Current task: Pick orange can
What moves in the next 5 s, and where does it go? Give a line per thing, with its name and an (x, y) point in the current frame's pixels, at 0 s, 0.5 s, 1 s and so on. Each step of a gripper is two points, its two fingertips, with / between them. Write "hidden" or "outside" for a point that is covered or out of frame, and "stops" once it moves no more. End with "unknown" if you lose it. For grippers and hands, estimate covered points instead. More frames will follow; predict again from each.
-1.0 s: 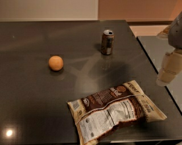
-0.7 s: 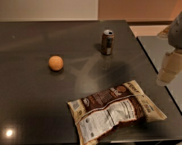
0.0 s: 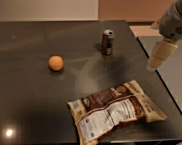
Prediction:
orange can: (107, 42) (107, 42) (107, 42) (107, 42) (107, 42) (107, 42) (107, 42) (107, 42) (105, 42) (106, 37) (107, 32)
robot gripper: (150, 69)/(152, 27) (140, 56)/(146, 21) (129, 50)/(138, 20) (119, 49)/(130, 23) (113, 48)/(123, 26) (109, 48)/(119, 28) (106, 47)/(115, 30) (104, 46)/(112, 32) (101, 43)/(107, 35) (102, 38)/(108, 30) (103, 33)/(109, 25)

